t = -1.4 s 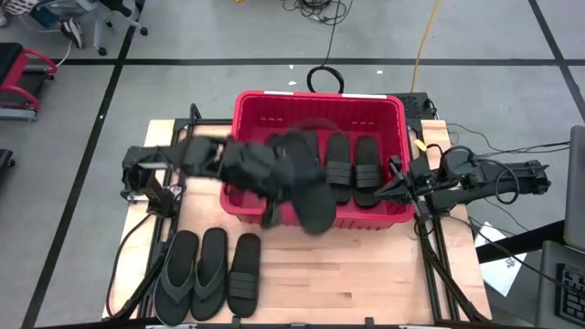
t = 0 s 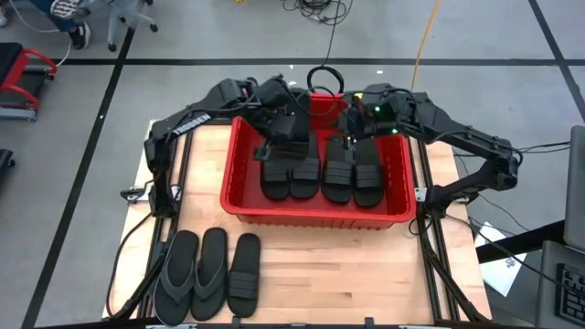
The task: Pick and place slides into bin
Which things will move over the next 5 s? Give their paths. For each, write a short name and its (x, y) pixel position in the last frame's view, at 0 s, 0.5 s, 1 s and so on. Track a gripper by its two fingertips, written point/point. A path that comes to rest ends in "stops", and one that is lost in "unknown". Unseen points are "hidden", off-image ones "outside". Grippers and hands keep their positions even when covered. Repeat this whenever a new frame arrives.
black slide sandal: (295, 125) (301, 125) (306, 125) (312, 125) (328, 131) (345, 142) (362, 157) (370, 165) (371, 168) stops
robot's left gripper: (286, 144)/(286, 144) (299, 140)/(299, 140) (305, 148)/(305, 148) (309, 142)/(309, 142) (311, 140)/(311, 142) (305, 120)/(304, 133) (299, 116)/(300, 126) stops
robot's right gripper: (323, 136)/(323, 126) (319, 139)/(318, 128) (318, 148)/(316, 138) (316, 150)/(314, 141) (325, 151)/(325, 151) (350, 155)/(350, 155) (365, 171)/(365, 170) (372, 172)/(372, 172) (372, 176)/(372, 176) (372, 177)/(371, 172) (374, 171)/(373, 163)

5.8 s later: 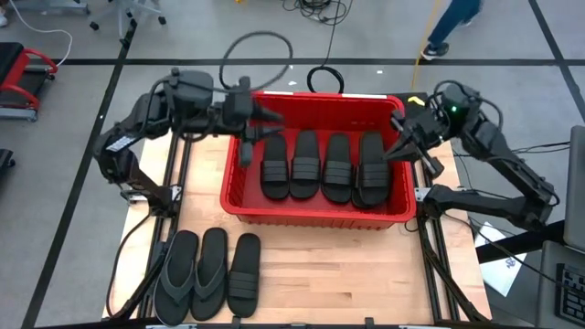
black slide sandal: (244, 275) (244, 275) (244, 275) (244, 275) (244, 275) (244, 275) (245, 283) (259, 238) (280, 157) (298, 131) (307, 140)
robot's left gripper: (284, 120)/(285, 127) (294, 170)/(294, 170) (240, 236)/(240, 236) (233, 270)/(232, 272) (235, 269)/(233, 281) (237, 276)/(234, 288) (240, 293)/(240, 293) (233, 281)/(233, 281) (263, 141)/(263, 141) (298, 141)/(298, 141) (300, 155)/(300, 155)
robot's right gripper: (383, 156)/(383, 156) (372, 168)/(372, 168) (357, 192)/(357, 192) (356, 202)/(356, 202) (361, 212)/(361, 212) (361, 212)/(361, 212) (361, 212)/(361, 212) (370, 205)/(370, 205) (371, 203)/(371, 203) (352, 170)/(352, 170) (339, 148)/(339, 148)

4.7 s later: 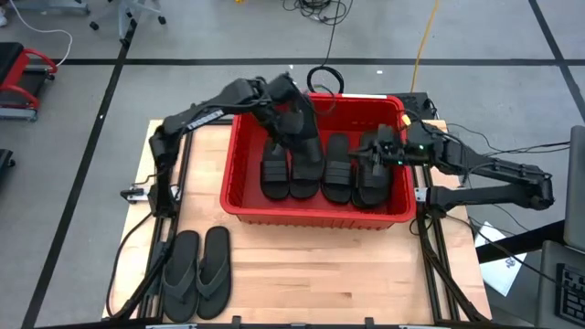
black slide sandal: (304, 136) (308, 141) (308, 141) (310, 145) (310, 146) (311, 147) (323, 146) (328, 144) (331, 144) stops
robot's left gripper: (297, 151)/(297, 151) (299, 154)/(299, 154) (302, 153)/(302, 153) (306, 157)/(306, 157) (303, 159)/(303, 159) (305, 158)/(305, 158) (309, 154)/(306, 164) (318, 137)/(313, 158) (320, 138)/(315, 160) (318, 124)/(318, 146) (300, 80)/(305, 107)
robot's right gripper: (348, 153)/(348, 153) (332, 147)/(332, 147) (327, 140)/(327, 130) (320, 153)/(319, 143) (318, 160)/(316, 151) (316, 157)/(316, 157) (328, 151)/(328, 151) (331, 152)/(331, 152) (332, 153)/(332, 153) (333, 150)/(333, 150) (337, 155)/(337, 155)

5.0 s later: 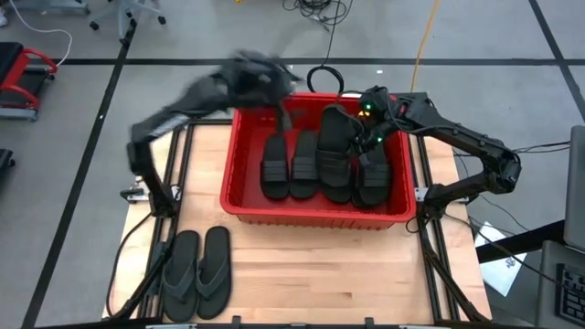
black slide sandal: (335, 146) (337, 152) (337, 163) (337, 162) (337, 162) (337, 162) (337, 161) (339, 159) (342, 162) stops
robot's left gripper: (300, 80)/(305, 107) (264, 54)/(277, 78) (273, 69)/(278, 90) (269, 91)/(269, 91) (264, 112)/(264, 112) (233, 119)/(233, 119) (221, 131)/(221, 131) (224, 131)/(224, 132) (224, 129)/(224, 130) stops
robot's right gripper: (337, 155)/(337, 155) (340, 159)/(340, 159) (339, 167)/(339, 167) (338, 166)/(338, 166) (340, 164)/(340, 164) (340, 163)/(340, 163) (339, 163)/(339, 163) (341, 163)/(341, 163) (346, 163)/(346, 163) (346, 169)/(346, 169) (345, 164)/(345, 160)

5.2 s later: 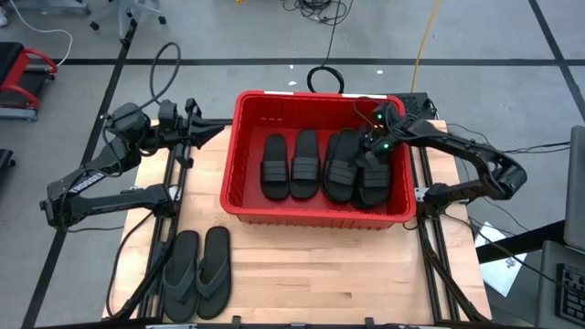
robot's left gripper: (222, 125)/(222, 126) (228, 126)/(228, 127) (228, 113)/(228, 114) (238, 122)/(238, 122) (249, 140)/(249, 140) (245, 147)/(245, 147) (252, 166)/(251, 166) (236, 216)/(236, 216) (216, 250)/(215, 252) (214, 258)/(218, 267) (214, 275)/(222, 290)
robot's right gripper: (346, 163)/(345, 158) (347, 148)/(347, 143) (353, 128)/(353, 128) (348, 150)/(348, 150) (346, 186)/(346, 186) (361, 203)/(361, 203) (364, 215)/(364, 215) (361, 201)/(361, 201) (359, 193)/(359, 193) (367, 191)/(367, 191) (369, 199)/(369, 199)

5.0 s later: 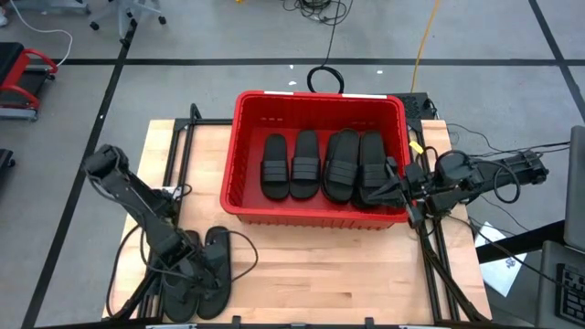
black flip-flop with grey straps: (214, 272) (215, 272) (220, 274) (228, 272) (242, 277) (257, 241) (274, 144) (291, 153) (309, 161) (306, 165) (307, 168)
black flip-flop with grey straps: (181, 276) (181, 276) (183, 276) (187, 273) (191, 271) stops
robot's left gripper: (214, 275)/(221, 290) (221, 271)/(230, 285) (223, 283)/(224, 284) (227, 283)/(227, 283) (234, 293)/(234, 293) (242, 256)/(242, 256) (266, 152)/(266, 152) (299, 167)/(299, 167) (310, 167)/(310, 167) (314, 170)/(314, 170) (314, 174)/(316, 177)
robot's right gripper: (369, 199)/(369, 199) (369, 198)/(369, 198) (369, 199)/(369, 199) (369, 199)/(369, 199) (368, 200)/(368, 200) (368, 200)/(368, 200) (365, 184)/(365, 184) stops

